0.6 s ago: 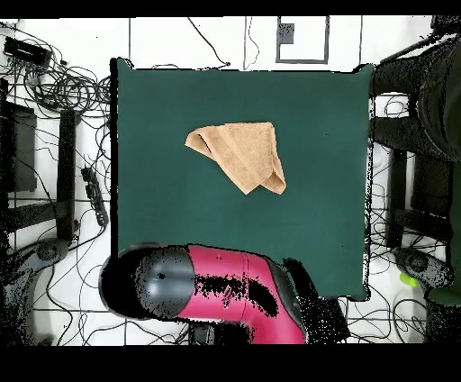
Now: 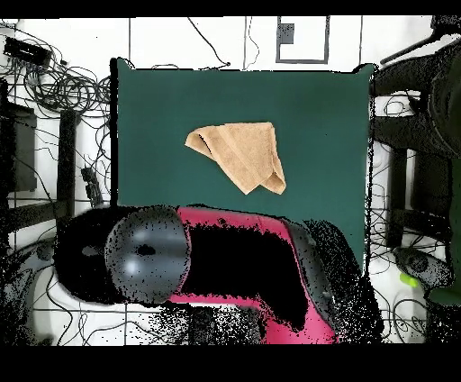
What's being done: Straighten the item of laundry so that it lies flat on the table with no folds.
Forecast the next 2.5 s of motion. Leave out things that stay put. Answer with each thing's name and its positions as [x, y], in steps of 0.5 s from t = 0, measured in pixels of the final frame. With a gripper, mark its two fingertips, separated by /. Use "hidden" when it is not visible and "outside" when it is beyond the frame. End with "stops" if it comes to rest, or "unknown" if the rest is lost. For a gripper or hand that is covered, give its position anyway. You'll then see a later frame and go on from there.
gripper: [161, 234]/[184, 239] [137, 214]/[163, 226] [148, 166]/[170, 179] [180, 192]/[196, 199] [185, 207]/[200, 213] [203, 191]/[218, 197]

